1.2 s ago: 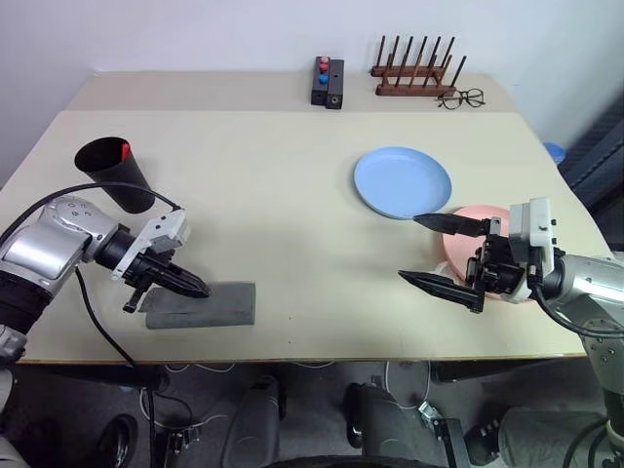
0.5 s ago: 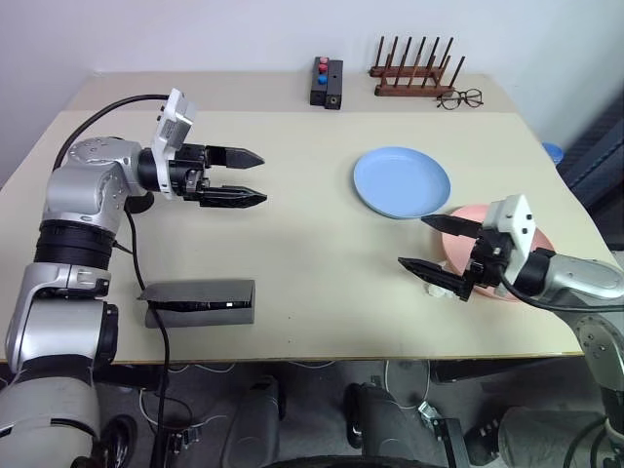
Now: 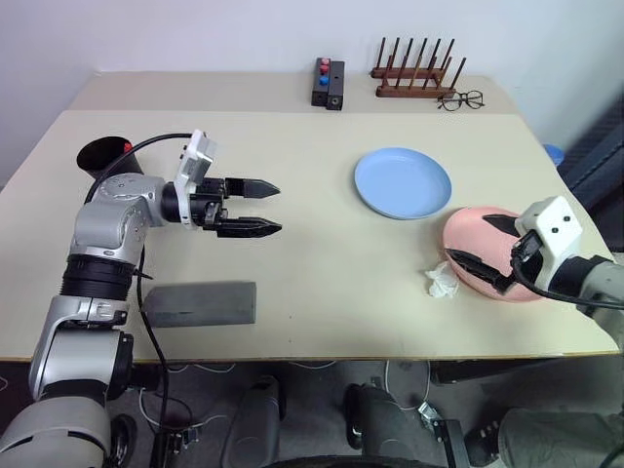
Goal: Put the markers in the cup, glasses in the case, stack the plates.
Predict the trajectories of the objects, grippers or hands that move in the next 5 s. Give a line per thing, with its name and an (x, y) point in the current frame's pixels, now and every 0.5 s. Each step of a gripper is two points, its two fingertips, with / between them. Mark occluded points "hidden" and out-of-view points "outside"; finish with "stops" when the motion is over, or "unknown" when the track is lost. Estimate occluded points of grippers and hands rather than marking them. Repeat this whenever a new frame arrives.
pink plate: (499, 253) (499, 253) (499, 253) (499, 253) (504, 248) (489, 223) (441, 165) (412, 156) (408, 171) (407, 177) (407, 177)
left gripper: (281, 191)/(283, 227) (282, 191)/(285, 228) (284, 191)/(288, 228) (284, 193)/(286, 235) (284, 192)/(285, 240) (277, 185)/(283, 232) (262, 171)/(278, 211) (251, 165)/(272, 203) (253, 168)/(274, 206) (267, 184)/(278, 222) (271, 196)/(277, 236)
right gripper: (482, 216)/(445, 250) (495, 234)/(460, 267) (508, 252)/(475, 284) (500, 266)/(470, 298) (490, 272)/(474, 290) (474, 250)/(466, 257) (431, 192)/(423, 199) (411, 177)/(398, 189) (418, 178)/(395, 205) (438, 226)/(413, 257) (450, 258)/(427, 286)

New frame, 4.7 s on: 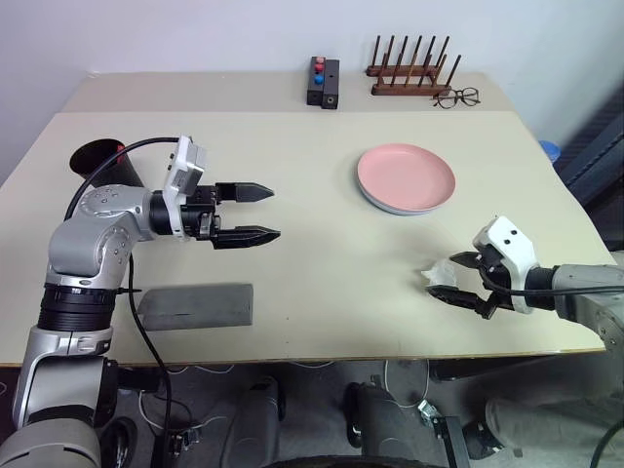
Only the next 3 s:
crumpled white tissue: (441, 277) (443, 272) (436, 247) (427, 208) (415, 183) stops
left gripper: (275, 193)/(281, 233) (268, 198)/(275, 238) (261, 182)/(275, 221) (254, 161)/(277, 196) (249, 151)/(278, 182) (253, 169)/(272, 202) (244, 190)/(255, 226)
right gripper: (449, 257)/(425, 289) (450, 258)/(429, 285) (440, 254)/(435, 258) (436, 210)/(422, 221) (437, 180)/(413, 200) (470, 181)/(445, 212) (488, 197)/(468, 236)

